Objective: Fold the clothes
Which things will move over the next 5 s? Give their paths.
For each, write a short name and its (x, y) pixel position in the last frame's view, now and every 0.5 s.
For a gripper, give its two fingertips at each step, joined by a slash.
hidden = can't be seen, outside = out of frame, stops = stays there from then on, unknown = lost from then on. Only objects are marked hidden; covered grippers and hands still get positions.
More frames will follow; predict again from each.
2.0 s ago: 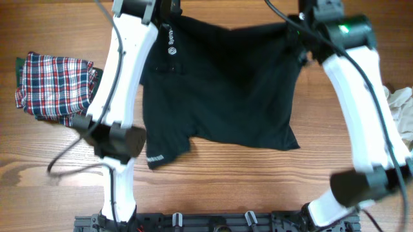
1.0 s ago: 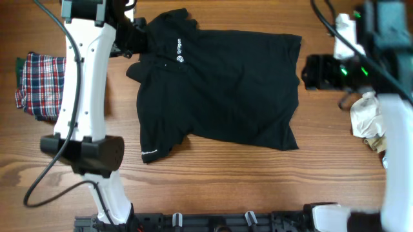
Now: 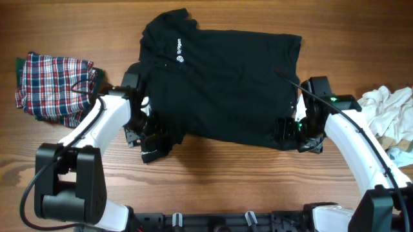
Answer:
black polo shirt: (214, 87) (214, 87) (214, 87) (214, 87) (214, 87) (218, 90) (224, 94) (223, 91) stops
robot's left gripper: (146, 142)/(167, 134) (135, 154)/(156, 145) (142, 159)/(160, 150) (154, 152)/(154, 152) (150, 143)/(151, 143) (148, 135)/(148, 135) (133, 115)/(133, 115) (151, 90)/(151, 90) (146, 87)/(150, 86) (162, 74)/(162, 74) (170, 31)/(180, 27)
robot's right gripper: (272, 138)/(299, 146) (270, 134)/(295, 143) (270, 128)/(294, 139) (272, 126)/(291, 136) (271, 140)/(293, 152) (285, 146)/(285, 146) (306, 140)/(306, 140) (301, 118)/(302, 119) (300, 110)/(308, 116) (287, 101)/(295, 105) (292, 53)/(308, 61)

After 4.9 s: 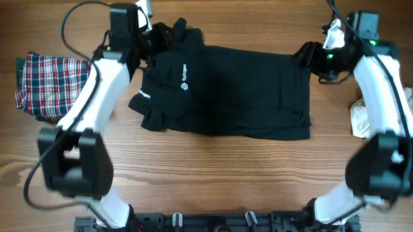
black polo shirt: (222, 90) (222, 90) (222, 90) (225, 97) (227, 102) (227, 103) (227, 103) (227, 103) (225, 103) (223, 104) (221, 104)
robot's left gripper: (168, 36)/(176, 33) (171, 29)/(188, 24) (177, 22)/(177, 22) (166, 40)/(167, 40) (162, 81)/(162, 81) (156, 62)/(171, 61) (146, 67)/(146, 67) (146, 69)/(146, 69) (146, 69)/(146, 69) (146, 69)/(146, 69) (146, 57)/(156, 55)
robot's right gripper: (291, 59)/(308, 67) (313, 49)/(329, 59) (312, 56)/(328, 66) (311, 58)/(327, 68) (311, 60)/(327, 70) (309, 62)/(328, 72) (309, 59)/(330, 70) (290, 55)/(301, 59) (317, 54)/(317, 54) (330, 96)/(331, 96) (284, 93)/(300, 97)

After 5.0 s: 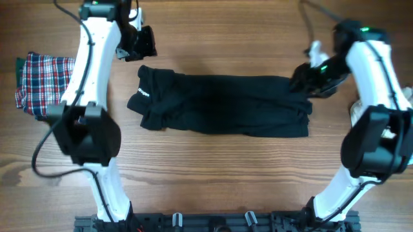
black polo shirt: (221, 104) (221, 104) (219, 104) (219, 104) (219, 104) (239, 101) (218, 101) (202, 104) (197, 105) (190, 99) (186, 96)
robot's left gripper: (146, 57)/(156, 55) (181, 108)/(181, 108) (172, 103)/(176, 103) (171, 99)/(175, 99) (172, 99)/(175, 99) (153, 48)/(163, 47) (121, 37)/(132, 36) (103, 60)/(115, 60) (168, 89)/(174, 88) (151, 72)/(155, 71) (177, 86)/(177, 86)
robot's right gripper: (284, 93)/(300, 97) (279, 108)/(296, 111) (293, 104)/(316, 111) (285, 103)/(300, 109) (289, 108)/(289, 108) (327, 89)/(328, 89) (262, 75)/(262, 75) (167, 105)/(186, 100) (213, 94)/(214, 94) (208, 124)/(209, 124) (223, 78)/(224, 78)

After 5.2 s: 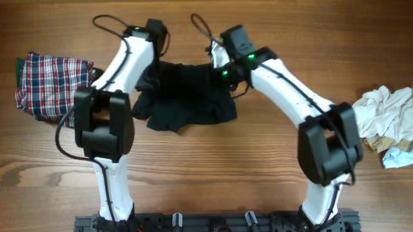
black polo shirt: (186, 96) (186, 96) (186, 96) (188, 99) (253, 95) (232, 100) (234, 97) (234, 97) (235, 97) (189, 89) (103, 72)
robot's left gripper: (157, 91)/(157, 91) (136, 92)/(145, 89) (164, 83)/(179, 77) (174, 107)/(178, 106) (179, 108)/(195, 101) (159, 92)/(174, 83) (198, 67)/(208, 67) (211, 75)/(211, 75) (187, 85)/(213, 75) (225, 111)/(243, 96) (185, 51)/(185, 50)
robot's right gripper: (200, 86)/(200, 86) (220, 109)/(223, 109) (213, 85)/(235, 80) (211, 94)/(211, 93) (276, 83)/(276, 83) (212, 104)/(225, 100) (251, 81)/(253, 81) (251, 126)/(252, 126) (240, 97)/(266, 95) (244, 95)/(268, 95) (245, 96)/(268, 96)

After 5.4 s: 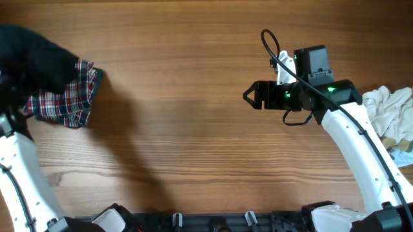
black polo shirt: (34, 59) (44, 69) (54, 80) (61, 88) (55, 87) stops
robot's left gripper: (31, 57)/(31, 56) (70, 87)/(70, 86) (35, 82)/(37, 69) (69, 86)/(74, 81) (152, 68)/(187, 85) (165, 72)/(197, 86) (164, 72)/(196, 86) (164, 72)/(196, 86) (164, 72)/(196, 86) (128, 107)/(163, 124) (124, 116)/(158, 128)
robot's right gripper: (245, 96)/(268, 96) (246, 100)/(269, 101) (245, 97)/(268, 97) (244, 96)/(266, 97) (273, 65)/(311, 54) (292, 58)/(332, 60) (311, 122)/(349, 128) (298, 127)/(331, 132) stops

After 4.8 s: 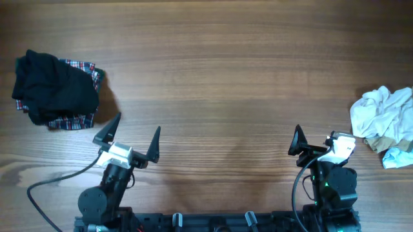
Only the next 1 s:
robot's left gripper: (120, 112)/(157, 126) (127, 120)/(160, 131) (127, 120)/(160, 131)

